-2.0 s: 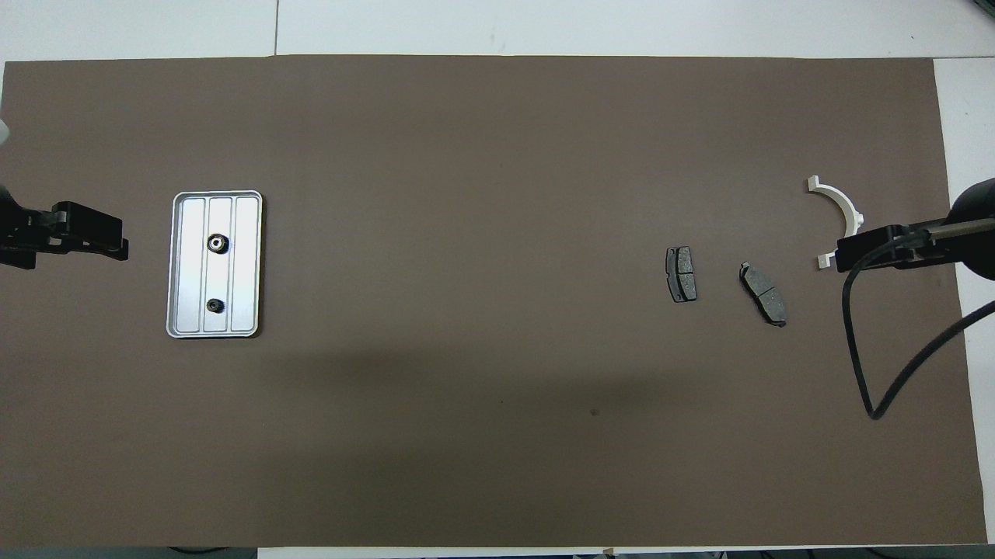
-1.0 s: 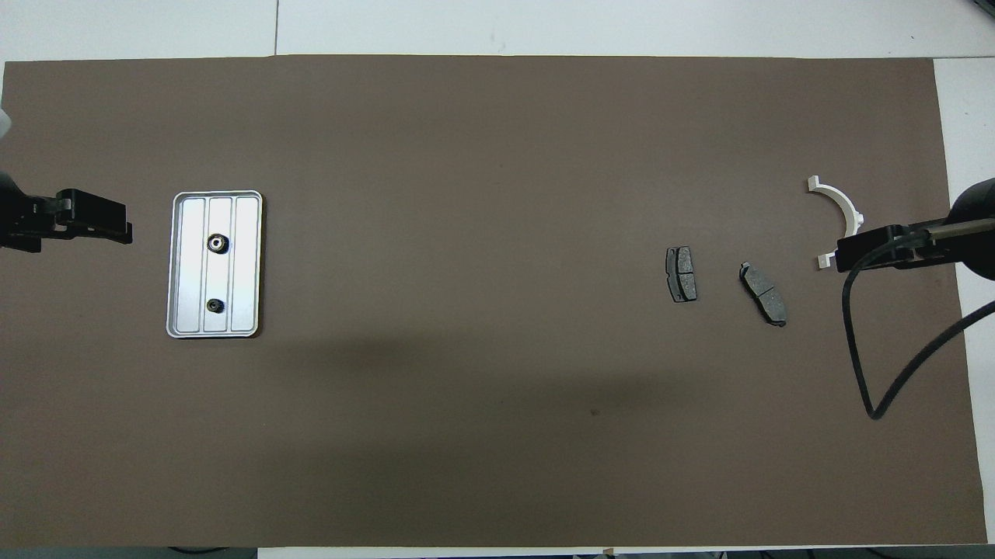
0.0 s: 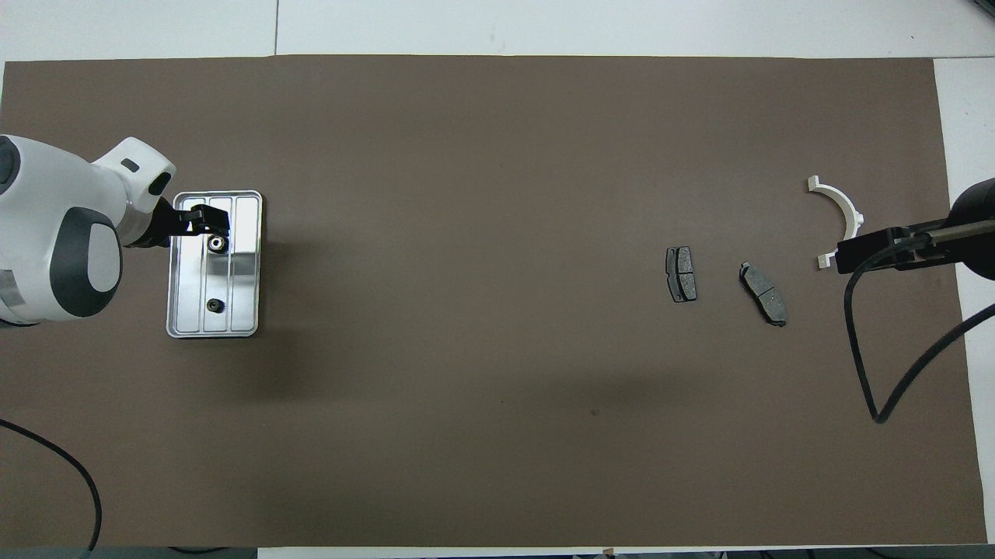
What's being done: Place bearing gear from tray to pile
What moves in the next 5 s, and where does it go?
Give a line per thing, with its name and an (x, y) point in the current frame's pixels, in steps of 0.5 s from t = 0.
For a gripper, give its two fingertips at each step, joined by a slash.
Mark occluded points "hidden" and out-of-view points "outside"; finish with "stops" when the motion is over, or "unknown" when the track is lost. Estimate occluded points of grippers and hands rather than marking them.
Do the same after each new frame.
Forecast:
larger black bearing gear: (218, 242) (218, 242) (219, 241) (254, 226) (415, 220) hidden hidden (417, 267) (417, 267) (417, 267) hidden
robot's left gripper: (225, 235)/(171, 245) (235, 239)/(192, 247) (225, 241)/(200, 246) (247, 226)/(227, 231) (414, 237)/(394, 246) (423, 259)/(404, 268) (380, 259)/(326, 277) (221, 278)/(168, 282) (218, 292)/(178, 296) (220, 298)/(185, 302) (222, 298)/(198, 301)
robot's right gripper: (939, 251)/(846, 262) (939, 251)/(846, 261) (940, 251)/(846, 262) (940, 251)/(846, 262) (940, 251)/(847, 261) (940, 253)/(847, 263) (938, 254)/(846, 264) (804, 274)/(719, 272) (608, 296)/(540, 283) (503, 303)/(445, 284) (460, 289)/(408, 271)

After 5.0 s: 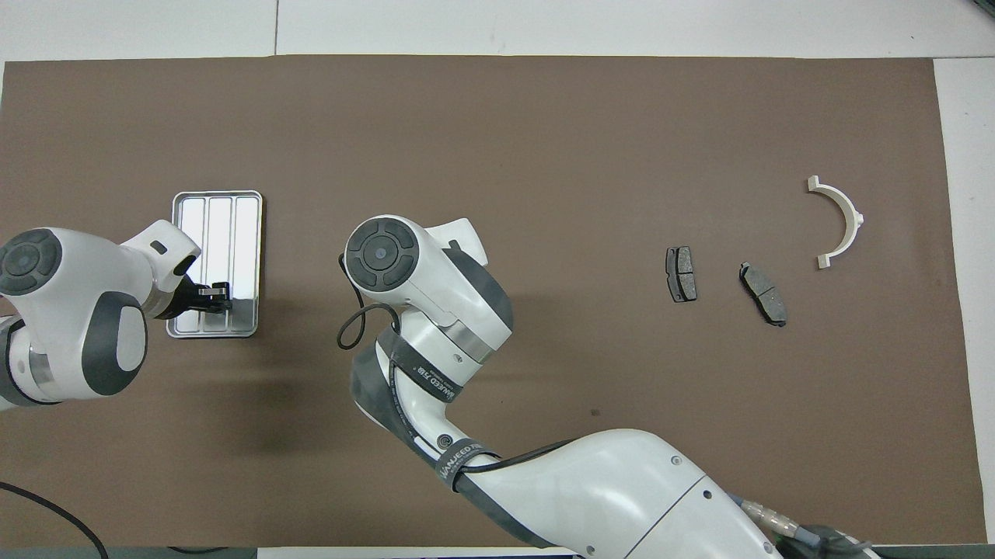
smaller black bearing gear: (215, 304) (206, 300) (149, 270) (151, 270) (154, 270) (161, 268) (206, 257) (281, 244) hidden (415, 269) (415, 269)
robot's left gripper: (223, 298)/(196, 301) (205, 298)/(191, 299) (149, 271)/(133, 273) (154, 271)/(138, 274) (154, 271)/(138, 274) (155, 271)/(139, 273) (215, 256)/(199, 260) (356, 247)/(342, 252) (416, 261)/(404, 266) (425, 254)/(392, 267) (251, 216)/(188, 240)
robot's right gripper: (461, 290)/(409, 272) (441, 286)/(391, 270) (447, 282)/(398, 265) (449, 271)/(405, 255) (442, 276)/(400, 260) (427, 269)/(409, 263) (480, 246)/(461, 241) (694, 158)/(668, 162) (740, 157)/(719, 160) (746, 168)/(727, 171) (744, 169)/(720, 174)

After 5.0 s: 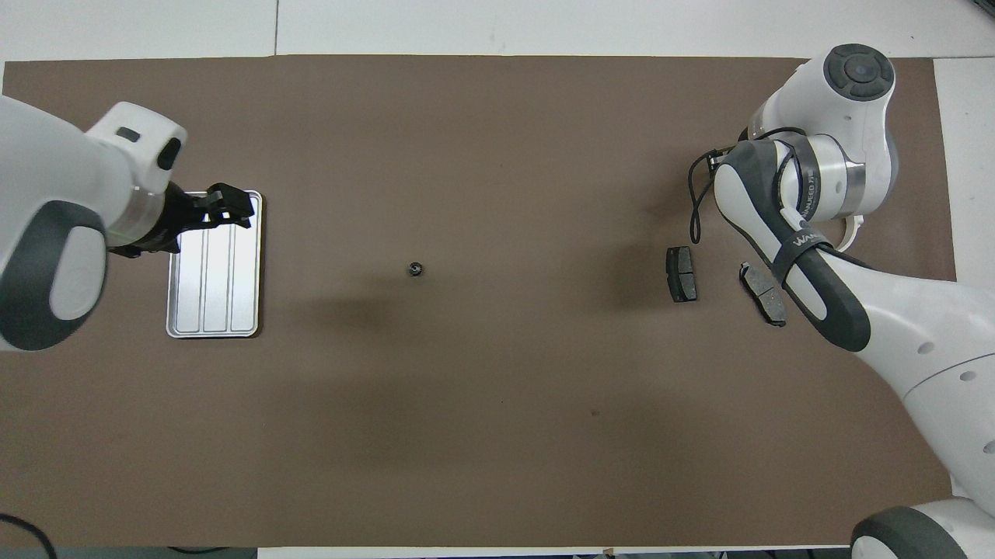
robot's left gripper: (232, 219)/(165, 243) (148, 239)/(70, 262) (138, 245)/(57, 263) (135, 251)/(51, 265) stops
robot's right gripper: (744, 169)/(718, 174) (643, 198)/(582, 195) (482, 284)/(426, 267) (451, 282)/(400, 267) (447, 278)/(401, 264) (442, 270)/(411, 260) (434, 268)/(412, 260) (426, 268)/(413, 263) (467, 242)/(454, 238) (627, 161)/(612, 161) (675, 163)/(661, 164)

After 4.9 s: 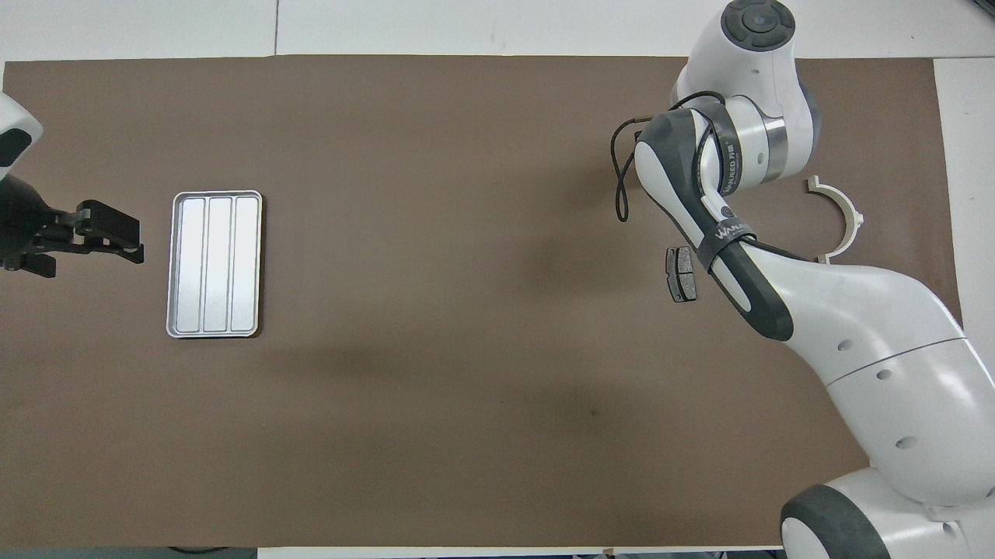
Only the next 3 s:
robot's right gripper: (673, 160)/(659, 161) (694, 170)/(681, 170) (705, 175)/(673, 176) (721, 170)/(668, 171) (766, 153)/(705, 153) (854, 186)/(777, 197) (934, 259)/(844, 270)

